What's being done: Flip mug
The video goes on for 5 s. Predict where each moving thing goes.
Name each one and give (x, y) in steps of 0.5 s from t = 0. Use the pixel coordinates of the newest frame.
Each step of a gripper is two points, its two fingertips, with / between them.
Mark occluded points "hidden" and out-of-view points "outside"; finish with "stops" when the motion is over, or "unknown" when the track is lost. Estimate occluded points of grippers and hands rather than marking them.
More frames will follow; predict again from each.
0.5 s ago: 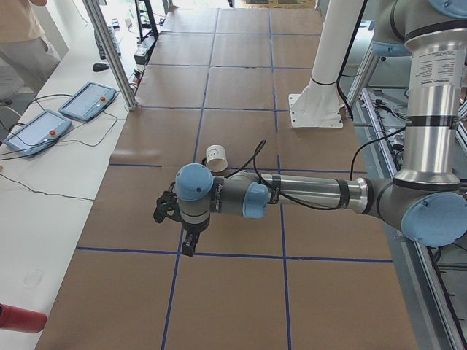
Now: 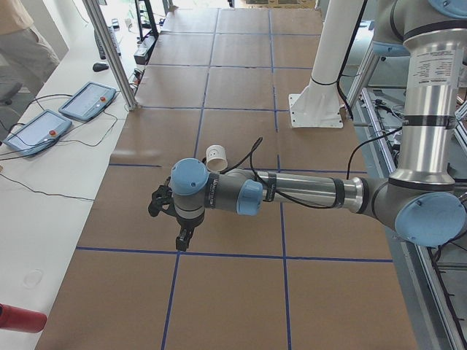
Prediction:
white mug with black handle: (216, 158) hidden hidden hidden (216, 158) (216, 158) (214, 150) (210, 135) (208, 121) (213, 111) (223, 105)
black robot gripper: (179, 249)/(184, 250) (188, 223)/(193, 224) (198, 197)/(202, 198) (207, 182)/(211, 183) (215, 176)/(220, 177) (215, 158)/(219, 159) (212, 140)/(216, 142) (209, 127)/(212, 128) (208, 114)/(212, 115) (214, 105)/(216, 105) (221, 98)/(222, 95)

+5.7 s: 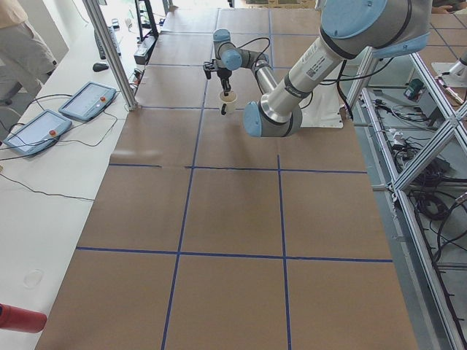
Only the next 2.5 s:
black robot gripper: (226, 96)/(227, 93) (219, 99)/(220, 96) (212, 102)/(213, 99) (202, 138)/(205, 137) (191, 202)/(196, 203) (184, 241)/(190, 243)

